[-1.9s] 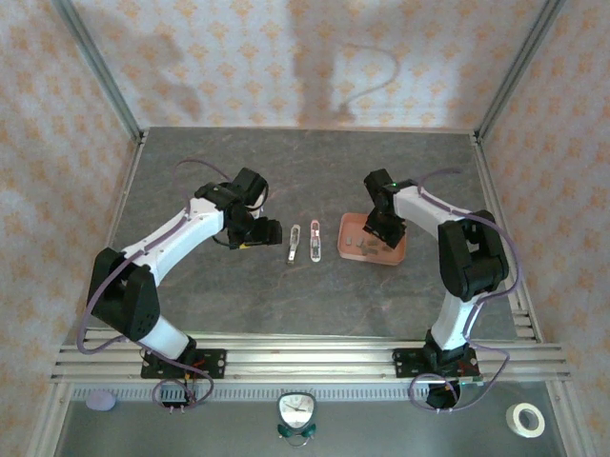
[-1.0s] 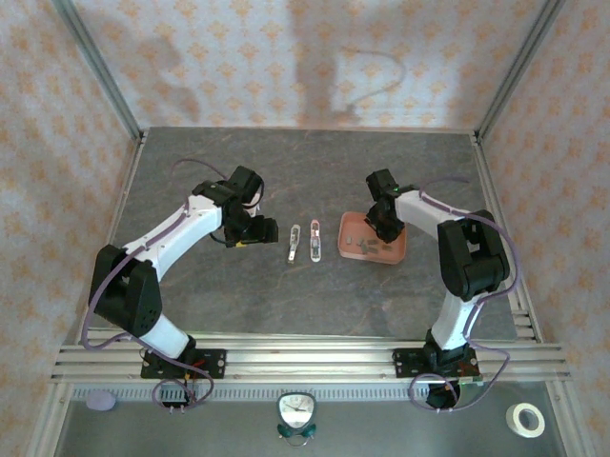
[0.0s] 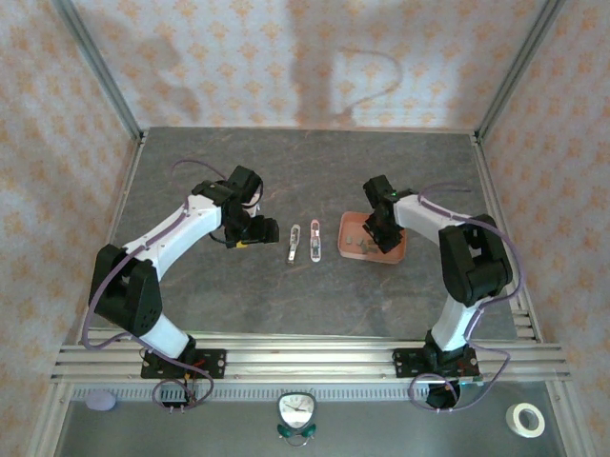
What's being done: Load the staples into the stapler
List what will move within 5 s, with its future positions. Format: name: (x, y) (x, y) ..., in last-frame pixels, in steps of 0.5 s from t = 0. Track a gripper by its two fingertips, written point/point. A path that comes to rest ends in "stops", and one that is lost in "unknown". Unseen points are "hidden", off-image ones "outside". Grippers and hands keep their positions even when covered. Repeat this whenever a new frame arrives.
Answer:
metal staple strip: (373, 250) (373, 250) (373, 250) (373, 250) (373, 250) (373, 250) (372, 249) (371, 248) (368, 247) hidden (326, 301)
robot's left gripper: (247, 244)/(273, 241) (247, 244)/(273, 241) (248, 244)/(273, 241) (248, 244)/(273, 242) (248, 245)/(273, 242) (248, 245)/(273, 242) (248, 245)/(273, 242) (248, 245)/(273, 242) (245, 245)/(270, 242) (244, 266)/(268, 259) (244, 268)/(268, 260)
robot's right gripper: (374, 234)/(383, 246) (372, 235)/(380, 244) (371, 232)/(377, 241) (371, 231)/(379, 241) (373, 230)/(380, 240) (370, 235)/(378, 244) (370, 237)/(377, 244) (372, 238)/(376, 242) (371, 232)/(376, 235) (338, 266)/(344, 267) (331, 289)/(338, 288)

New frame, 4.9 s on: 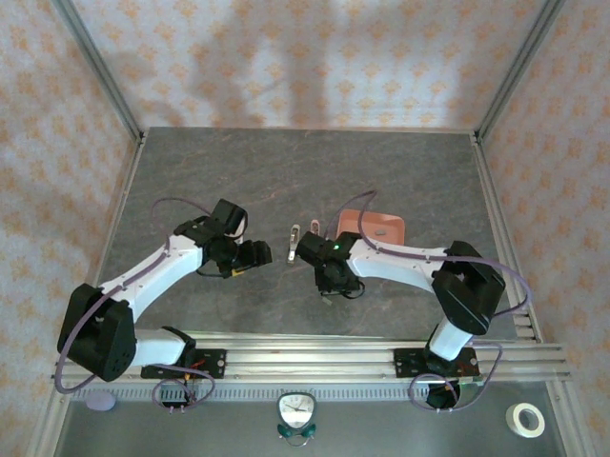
pink plastic tray: (370, 235) (370, 235) (370, 233) (376, 225) (379, 220) stops
metal staple strip: (326, 301) (326, 301) (326, 301) (326, 301) hidden hidden hidden hidden hidden (289, 244) (287, 243)
robot's left gripper: (244, 269)/(267, 261) (243, 272)/(266, 264) (237, 274)/(260, 263) (234, 274)/(256, 263) (232, 273)/(254, 262) (231, 278)/(252, 266) (231, 277)/(252, 266) (232, 274)/(253, 263) (241, 222)/(259, 231) (268, 228)/(275, 250) (283, 233)/(287, 255)
robot's right gripper: (331, 289)/(339, 288) (325, 293)/(338, 288) (339, 268)/(354, 265) (354, 246)/(369, 244) (326, 289)/(340, 283) (322, 303)/(334, 296) (325, 303)/(333, 298) (326, 301)/(331, 298) (313, 269)/(317, 268) (299, 248)/(302, 248) (290, 244)/(293, 244)

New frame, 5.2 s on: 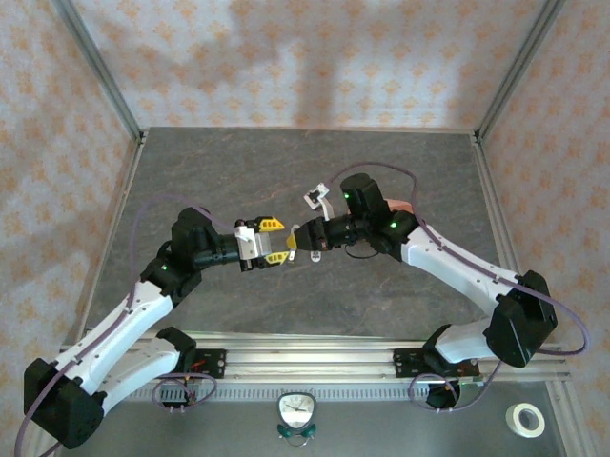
metal staple strip: (285, 242) (284, 241) (284, 241) (285, 242) hidden hidden hidden hidden hidden (320, 288) (320, 288)
robot's left gripper: (284, 228)/(288, 251) (288, 231)/(291, 252) (290, 235)/(292, 249) (288, 237)/(289, 247) (285, 252)/(286, 263) (305, 278)/(307, 288) (319, 283)/(323, 293) (317, 282)/(323, 296) (319, 264)/(329, 283) (270, 250)/(290, 265) (235, 236)/(266, 244)
robot's right gripper: (289, 243)/(291, 243) (288, 242)/(290, 242) (287, 243)/(289, 243) (291, 243)/(297, 242) (329, 229)/(339, 232) (363, 240)/(373, 248) (375, 246)/(385, 256) (379, 251)/(391, 261) (378, 256)/(391, 265) (350, 265)/(365, 268) (320, 282)/(335, 279)

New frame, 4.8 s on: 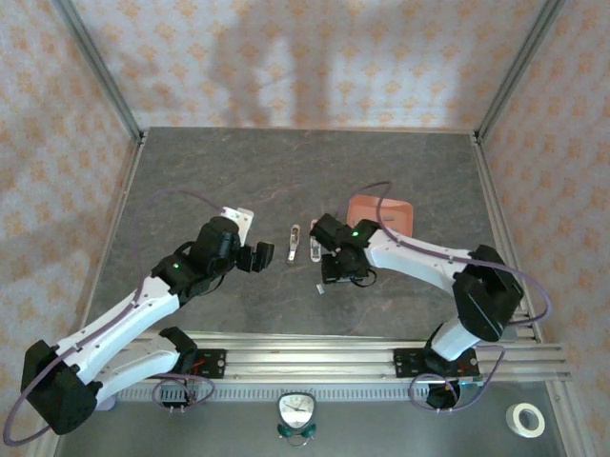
robot's left gripper: (240, 235)/(269, 245) (229, 246)/(260, 251) (229, 248)/(259, 252) (229, 248)/(258, 252) (232, 246)/(261, 249) (238, 245)/(266, 247) stops
robot's right gripper: (331, 277)/(346, 276) (315, 286)/(328, 282) (317, 287)/(325, 284) (317, 287)/(323, 285) (319, 281)/(323, 280) (317, 245)/(322, 246) (314, 245)/(318, 246) stops

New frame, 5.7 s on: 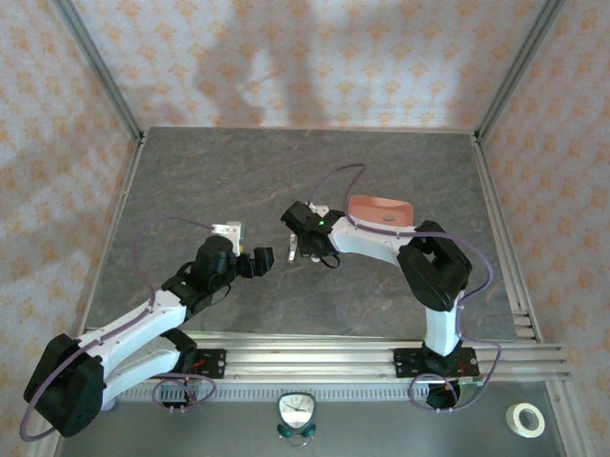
robot's left gripper: (242, 247)/(270, 249) (242, 247)/(270, 249) (242, 247)/(270, 249) (242, 247)/(270, 249) (244, 244)/(271, 247) (250, 249)/(276, 251) (249, 240)/(274, 239) (250, 241)/(274, 239) (254, 240)/(278, 238) stops
robot's right gripper: (314, 245)/(318, 245) (315, 247)/(319, 247) (314, 249)/(318, 248) (312, 248)/(320, 248) (322, 230)/(330, 231) (330, 243)/(336, 245) (325, 240)/(329, 242) (314, 249)/(319, 251) (314, 248)/(316, 250) (314, 247)/(316, 248) (314, 244)/(316, 245)

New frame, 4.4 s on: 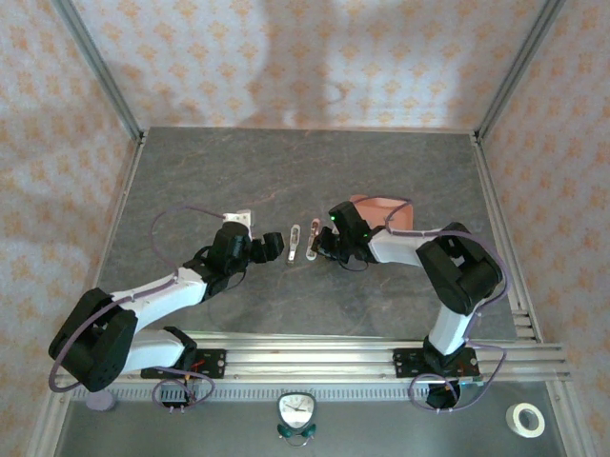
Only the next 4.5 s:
metal staple strip: (315, 242) (315, 242) hidden hidden hidden (338, 283) stops
robot's left gripper: (255, 239)/(279, 236) (256, 239)/(280, 237) (263, 236)/(287, 234) (261, 233)/(284, 234) (258, 239)/(281, 240) (256, 241)/(279, 242) (255, 242)/(279, 245) (253, 246)/(277, 251) (251, 252)/(276, 257) (251, 252)/(276, 257)
robot's right gripper: (314, 248)/(316, 249) (314, 244)/(316, 245) (315, 244)/(316, 245) (326, 263)/(328, 264) (334, 278)/(336, 278) (339, 281)/(343, 282) (342, 267)/(351, 270) (335, 275)/(345, 277) stops

